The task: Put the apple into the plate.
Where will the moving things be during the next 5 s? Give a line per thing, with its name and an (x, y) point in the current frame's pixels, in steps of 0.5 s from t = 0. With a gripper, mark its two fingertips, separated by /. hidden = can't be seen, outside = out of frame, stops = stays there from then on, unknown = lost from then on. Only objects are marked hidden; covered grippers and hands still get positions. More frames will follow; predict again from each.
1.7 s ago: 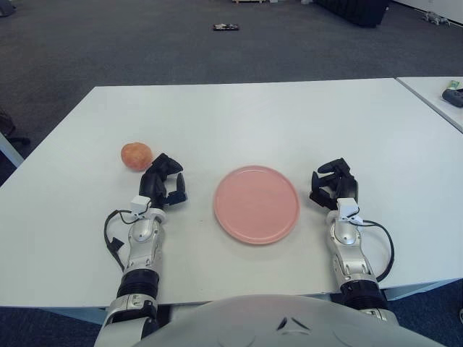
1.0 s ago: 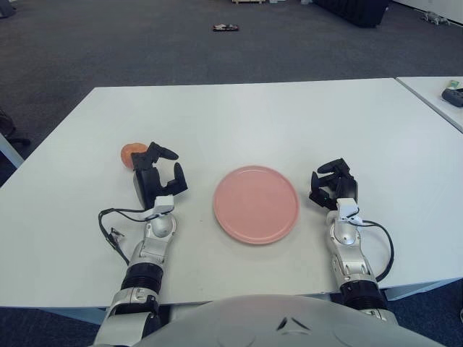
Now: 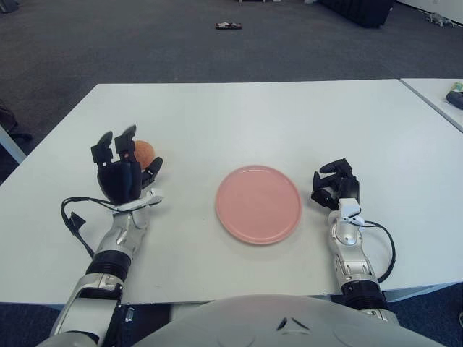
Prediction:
left gripper: (160, 158)/(135, 126) (158, 160)/(123, 117) (159, 161)/(125, 114) (159, 163)/(133, 117) (159, 163)/(138, 122) (159, 161)/(144, 128) (157, 160)/(147, 134) (155, 161)/(149, 137) (154, 162)/(150, 139) (152, 164)/(152, 138) (151, 165)/(150, 138)

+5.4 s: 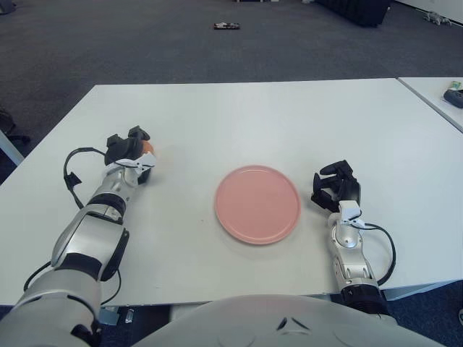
red-orange apple: (139, 153) (142, 152) (148, 145) (167, 126) (196, 141) (224, 157) (245, 183) (245, 197) (248, 196) (252, 195) (261, 193)
pink plate: (258, 205) (258, 205) (258, 205) (258, 205) (258, 205) (258, 205) (258, 205) (258, 205) (261, 202) (264, 200) (268, 196)
left gripper: (150, 166)/(149, 137) (152, 166)/(151, 137) (158, 159)/(160, 131) (174, 142)/(182, 111) (199, 158)/(213, 129) (224, 174)/(245, 146) (239, 201)/(266, 179) (238, 213)/(266, 199) (244, 213)/(270, 198) (250, 213)/(273, 198) (261, 210)/(284, 178)

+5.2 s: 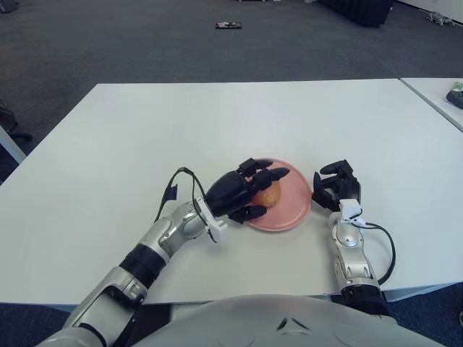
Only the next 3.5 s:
left gripper: (265, 210)/(289, 171) (270, 207)/(282, 150) (250, 183)/(239, 132) (230, 159)/(196, 115) (202, 151)/(171, 122) (168, 154)/(159, 145) (181, 163)/(177, 152) (194, 172)/(195, 160)
right gripper: (316, 173)/(320, 171) (316, 173)/(320, 171) (316, 173)/(320, 171) (316, 173)/(319, 171) (313, 173)/(317, 171) (308, 173)/(313, 171) (305, 173)/(309, 171) (301, 173)/(305, 171)

